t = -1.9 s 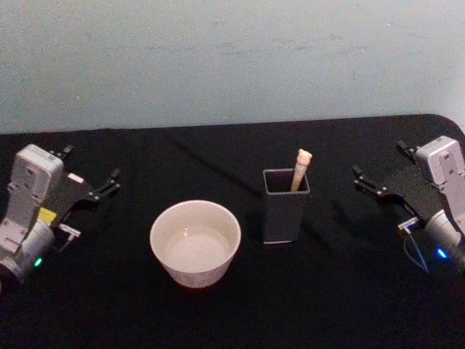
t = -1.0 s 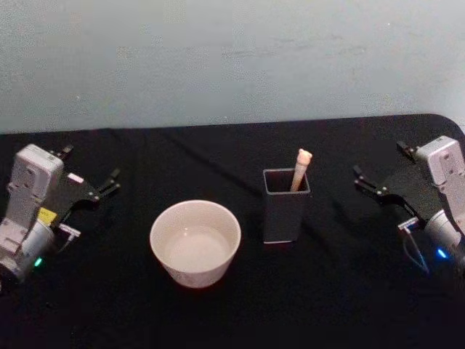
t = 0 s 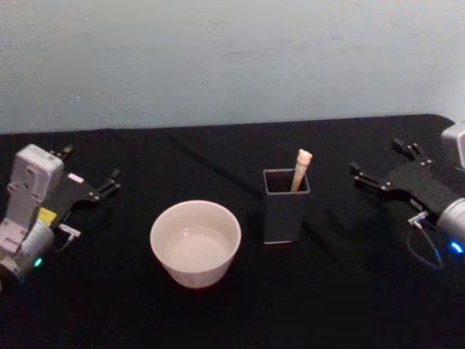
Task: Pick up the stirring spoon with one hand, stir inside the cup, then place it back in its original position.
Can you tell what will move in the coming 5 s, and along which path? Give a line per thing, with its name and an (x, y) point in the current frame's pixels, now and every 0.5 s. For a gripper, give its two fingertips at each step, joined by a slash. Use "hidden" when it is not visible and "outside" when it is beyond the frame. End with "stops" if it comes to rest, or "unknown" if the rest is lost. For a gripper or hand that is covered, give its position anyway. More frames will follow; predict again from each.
metal spoon with cream handle: (293, 190) (293, 190) (293, 190) (293, 190) (293, 190) (293, 190) (293, 190) (293, 190) (295, 190) (297, 189) (298, 181)
robot's right gripper: (357, 166)/(397, 143) (337, 182)/(373, 157) (310, 184)/(342, 159) (296, 172)/(329, 149) (289, 169)/(321, 147) (289, 169)/(320, 146) (289, 169)/(321, 146) (291, 166)/(318, 147) (299, 161)/(311, 152) (302, 160)/(309, 155) (299, 161)/(306, 156)

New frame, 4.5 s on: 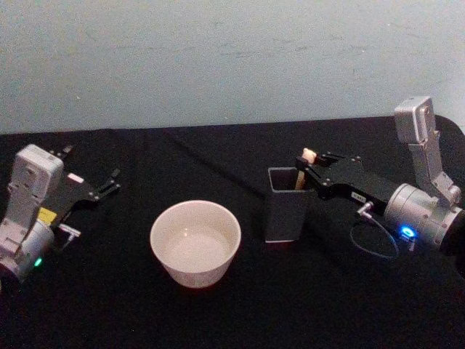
metal spoon with cream handle: (297, 189) (298, 181) (299, 172) (301, 155) (302, 133) (287, 124) (247, 144) (221, 182) (209, 212) (197, 227) (188, 222)
robot's right gripper: (302, 160)/(309, 155) (299, 161)/(306, 156) (304, 146)/(311, 141) (312, 118)/(319, 114) (317, 94)/(325, 90) (304, 84)/(312, 79) (255, 105)/(262, 100) (224, 148)/(231, 141) (209, 182)/(215, 173) (191, 201)/(197, 192) (180, 204)/(186, 195)

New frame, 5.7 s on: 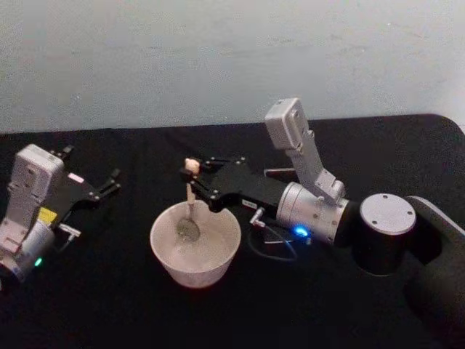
metal spoon with cream handle: (190, 199) (214, 195) (222, 220) (203, 230) (182, 230) (189, 206) (211, 198) (201, 203) (191, 208) (182, 214) (201, 193)
robot's right gripper: (187, 171)/(193, 163) (211, 166)/(218, 159) (220, 193)/(225, 184) (199, 212)/(204, 202) (177, 204)/(182, 195) (185, 173)/(191, 165) (207, 169)/(214, 161) (216, 191)/(222, 183) (192, 203)/(197, 194) (177, 185)/(183, 176) (195, 161)/(202, 154)

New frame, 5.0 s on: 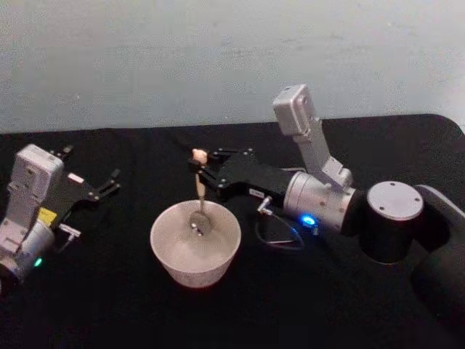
metal spoon with cream handle: (201, 193) (219, 200) (212, 227) (189, 233) (195, 222) (202, 210) (212, 214) (216, 211) (219, 204) (222, 193) (222, 192)
robot's right gripper: (195, 161)/(202, 154) (213, 169)/(219, 161) (208, 199)/(214, 190) (185, 207)/(190, 197) (177, 194)/(183, 186) (194, 179)/(200, 172) (210, 188)/(216, 179) (215, 181)/(221, 173) (218, 174)/(224, 166) (222, 163)/(229, 156) (222, 161)/(228, 154)

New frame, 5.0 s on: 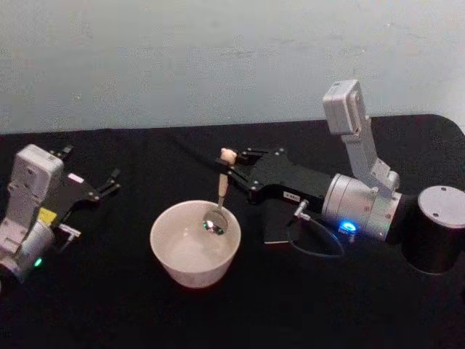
metal spoon with cream handle: (222, 192) (227, 181) (241, 160) (260, 138) (278, 122) (293, 117) (301, 130) (300, 148) (296, 167) (293, 180) (292, 186)
robot's right gripper: (222, 161)/(228, 154) (226, 151)/(233, 144) (245, 125)/(252, 119) (267, 104)/(275, 99) (289, 88)/(297, 84) (308, 78)/(315, 74) (317, 93)/(324, 88) (313, 113)/(320, 108) (305, 133)/(312, 129) (299, 151)/(306, 147) (299, 158)/(306, 154)

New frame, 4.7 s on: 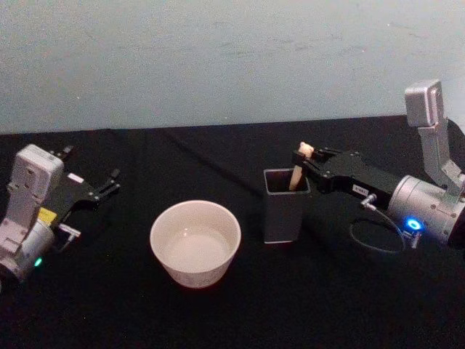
robot's right gripper: (299, 154)/(306, 150) (299, 159)/(306, 155) (299, 161)/(306, 156) (299, 160)/(307, 156) (290, 164)/(312, 151) (287, 165)/(318, 147) (318, 99)/(358, 85) (335, 142)/(378, 129) (332, 167)/(374, 153) stops

